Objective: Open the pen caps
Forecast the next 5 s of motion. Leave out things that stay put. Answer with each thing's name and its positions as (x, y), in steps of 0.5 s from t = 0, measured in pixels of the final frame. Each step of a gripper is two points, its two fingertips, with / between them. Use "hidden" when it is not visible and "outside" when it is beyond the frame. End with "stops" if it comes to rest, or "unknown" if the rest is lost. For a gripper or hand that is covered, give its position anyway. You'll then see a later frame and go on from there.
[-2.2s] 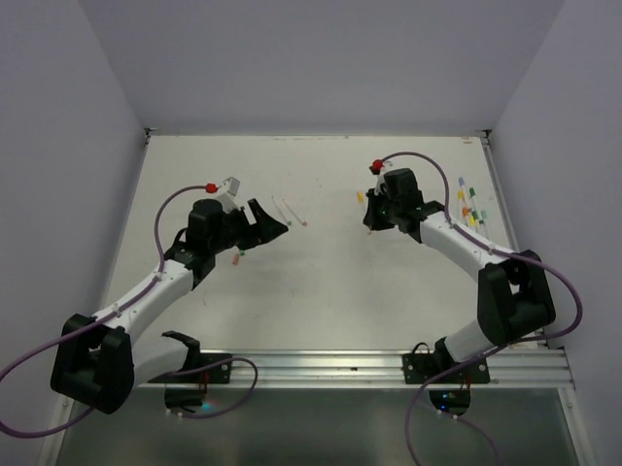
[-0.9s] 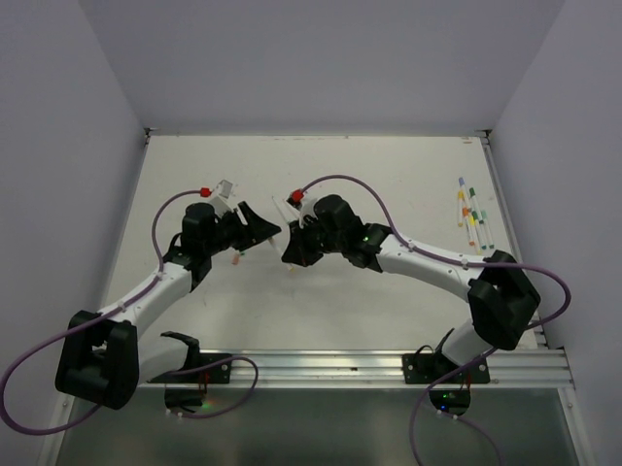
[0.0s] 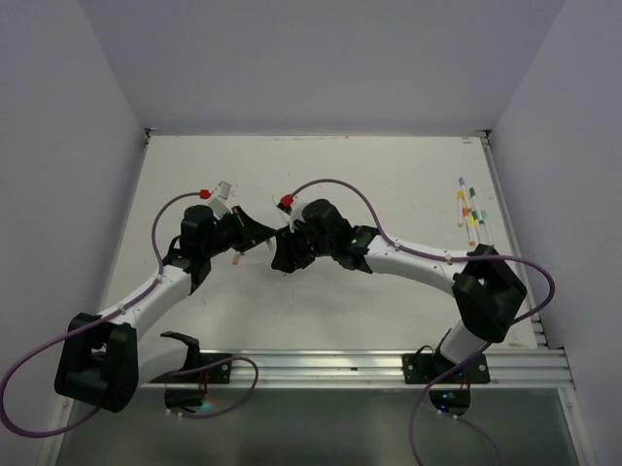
white pen with yellow-orange end: (276, 255) hidden hidden hidden (313, 200) (310, 201) (309, 204) (308, 206) (306, 209) stops
robot's left gripper: (274, 231)/(274, 231) (274, 232)/(275, 232) (268, 231)/(268, 230) (238, 195)/(239, 195) (222, 245)/(223, 244) (220, 265)/(221, 264) (223, 263)/(225, 262) (222, 262)/(232, 257) (217, 257)/(233, 248) (217, 246)/(237, 235) (228, 241)/(247, 232)
robot's right gripper: (272, 265)/(282, 258) (270, 257)/(271, 257) (270, 262)/(271, 262) (291, 281)/(292, 280) (311, 196)/(312, 196) (309, 199)/(310, 198) (306, 199)/(308, 199) (305, 201)/(307, 201) (304, 208)/(306, 207) (300, 209)/(312, 205) (396, 184)/(413, 187)

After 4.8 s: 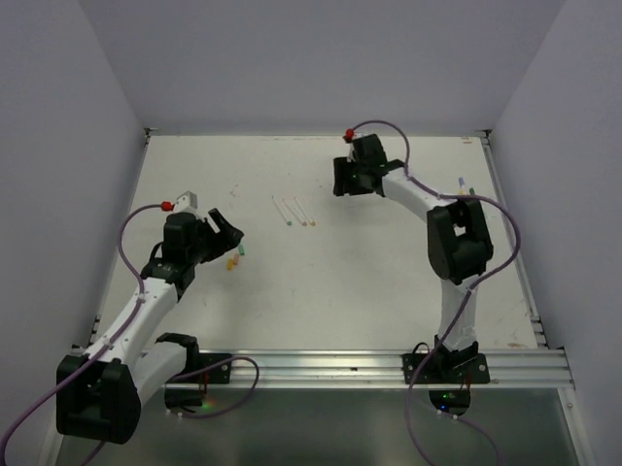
white pen with yellow-orange end: hidden (460, 212) (460, 212) (460, 212) (457, 212) (440, 222) (357, 218) (318, 240) (293, 252) (291, 253) (286, 256)
yellow-orange pen cap: (460, 195) hidden hidden hidden hidden hidden (350, 196) (308, 221) (281, 236) (279, 236) (276, 238)
robot's left gripper: (221, 243)/(241, 233) (236, 237)/(254, 229) (242, 237)/(260, 230) (245, 239)/(262, 232) (245, 238)/(262, 232) (244, 234)/(261, 229) (264, 235)/(278, 232) (276, 234)/(287, 232) (273, 231)/(282, 229) stops
robot's right gripper: (336, 192)/(352, 190) (430, 210)/(447, 216) (445, 195)/(463, 202) (450, 199)/(467, 206) (453, 202)/(458, 204) (449, 215)/(449, 215) (351, 210)/(351, 209) (297, 238)/(297, 238) (286, 241)/(286, 241) (283, 243)/(284, 243) (279, 244)/(280, 244)

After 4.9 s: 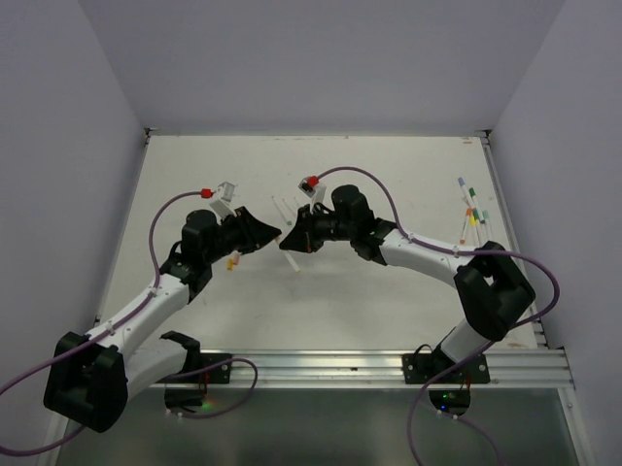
white pen with yellow-orange end: (288, 255) (283, 257) (279, 254) (305, 267) (332, 194) (327, 197) (319, 204) (312, 210) stops
yellow-orange pen cap: (276, 238) (274, 237) hidden hidden hidden hidden hidden (229, 269) stops
robot's left gripper: (276, 231)/(280, 230) (278, 231)/(278, 231) (275, 231)/(275, 231) (243, 188)/(244, 188) (225, 241)/(225, 241) (226, 254)/(226, 254) (223, 265)/(224, 265) (222, 268)/(231, 263) (219, 261)/(231, 254) (221, 253)/(236, 245) (231, 248)/(245, 240)
robot's right gripper: (281, 245)/(281, 245) (275, 247)/(279, 245) (271, 255)/(272, 254) (298, 266)/(300, 265) (330, 189)/(333, 188) (317, 205)/(319, 204) (311, 206)/(313, 205) (309, 206)/(311, 206) (307, 210)/(314, 208) (324, 207)/(342, 202) (375, 225)/(409, 223)

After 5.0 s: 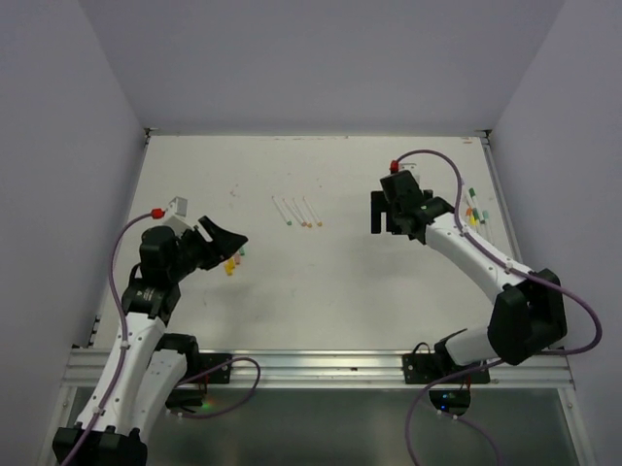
white pen with dark orange end: (465, 228) hidden (465, 228) (465, 228) (465, 228) (462, 226) (456, 223) (407, 219) (359, 226) (313, 243) (272, 258)
dark orange pen cap: (468, 212) hidden hidden hidden hidden hidden hidden (381, 195) (354, 205) (303, 223) (259, 239)
robot's left gripper: (231, 246)/(245, 238) (239, 238)/(254, 229) (247, 241)/(260, 234) (249, 237)/(262, 229) (249, 236)/(262, 229) (249, 233)/(262, 226) (249, 233)/(262, 226) (250, 230)/(262, 224) (255, 232)/(266, 226) stops
robot's right gripper: (380, 225)/(415, 224) (417, 227)/(450, 235) (440, 225)/(469, 236) (448, 217)/(474, 230) (444, 218)/(468, 230) (454, 222)/(466, 229) (460, 225)/(461, 225) (409, 213)/(410, 213) (334, 240)/(335, 240) (278, 257)/(278, 257) (271, 256)/(272, 256)

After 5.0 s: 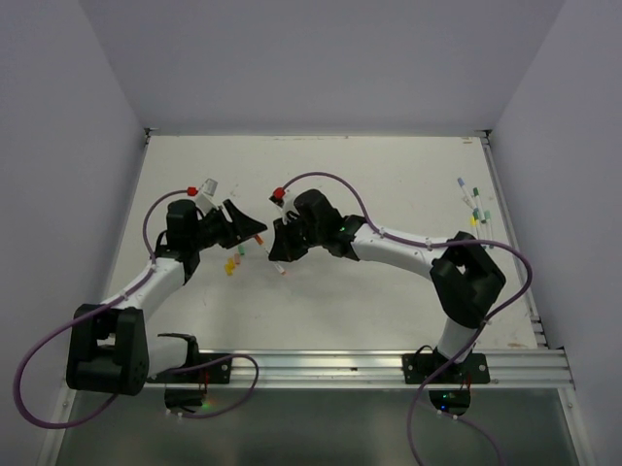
white pen with dark orange end: (272, 258) (268, 256) (265, 253) (264, 253) (262, 252) (261, 253) (261, 254) (260, 249) (259, 243) (256, 241) (248, 246)
dark orange pen cap: (259, 239) (256, 239) (255, 235) hidden hidden (252, 235) (252, 235) (250, 231) (248, 226) (246, 223) (243, 223)
robot's left gripper: (256, 232)/(265, 226) (258, 235)/(263, 232) (260, 233)/(261, 232) (260, 233)/(261, 232) (258, 232)/(260, 230) (256, 231)/(260, 229) (257, 230)/(259, 229) (254, 217)/(256, 216) (257, 215)/(259, 213) (251, 219)/(253, 217) (252, 215)/(253, 214)
robot's right gripper: (271, 256)/(271, 256) (268, 255)/(268, 255) (264, 252)/(265, 251) (258, 256)/(266, 251) (258, 256)/(260, 255) (256, 257)/(258, 256) (257, 259)/(259, 257) (260, 242)/(263, 241) (262, 239)/(265, 238) (252, 248)/(254, 247) (239, 254)/(240, 254)

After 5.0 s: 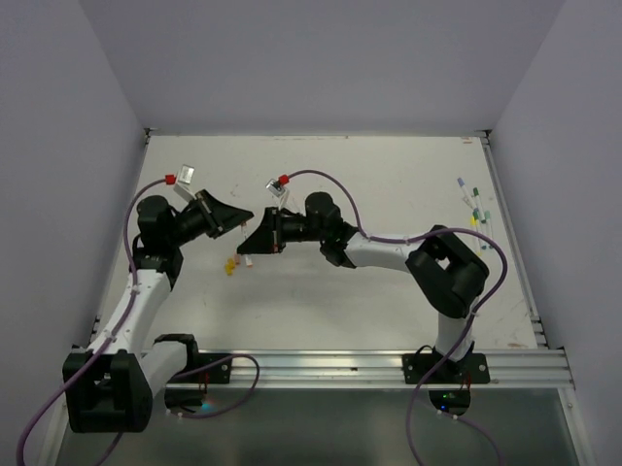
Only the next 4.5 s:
white pen with dark orange end: (247, 247) (246, 249) (256, 253) (265, 264) (266, 263) (259, 249) (257, 248) (257, 248) (274, 249) (312, 236)
dark orange pen cap: (243, 223) (240, 227) (243, 235) (251, 247) (252, 245) (245, 231) (244, 229) (242, 223) (227, 192) (209, 207)
robot's left gripper: (251, 213)/(252, 213) (245, 219)/(246, 218) (243, 226)/(245, 224) (224, 214)/(244, 201) (234, 230)/(247, 221) (238, 227)/(249, 217) (243, 225)/(252, 218) (245, 221)/(245, 221) (221, 175)/(221, 175) (209, 205)/(209, 205)
robot's right gripper: (237, 253)/(238, 252) (238, 256)/(240, 256) (251, 256)/(254, 254) (267, 278)/(269, 276) (267, 266)/(269, 264) (256, 252)/(258, 250) (253, 251)/(255, 250) (252, 251)/(254, 250) (271, 264)/(273, 262) (310, 236)/(313, 235)

